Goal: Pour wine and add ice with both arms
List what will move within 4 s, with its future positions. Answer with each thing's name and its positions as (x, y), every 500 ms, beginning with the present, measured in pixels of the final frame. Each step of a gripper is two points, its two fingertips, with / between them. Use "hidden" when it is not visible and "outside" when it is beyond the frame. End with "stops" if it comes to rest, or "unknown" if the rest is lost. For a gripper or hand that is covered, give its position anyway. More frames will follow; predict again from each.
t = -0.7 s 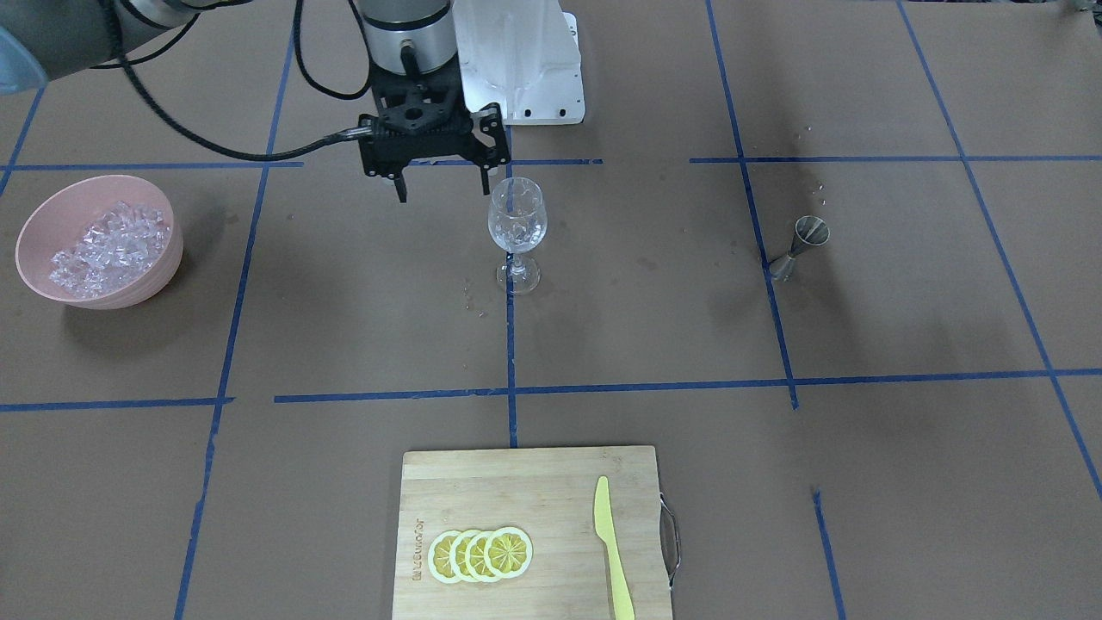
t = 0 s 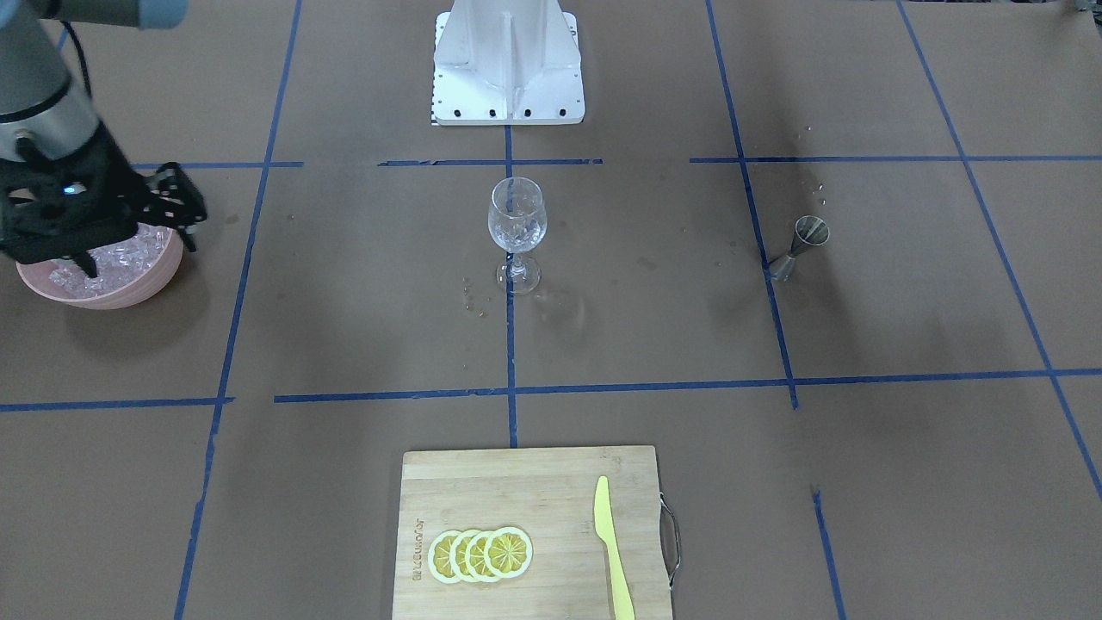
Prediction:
robot's right gripper: (176, 248)/(84, 272) outside outside stops

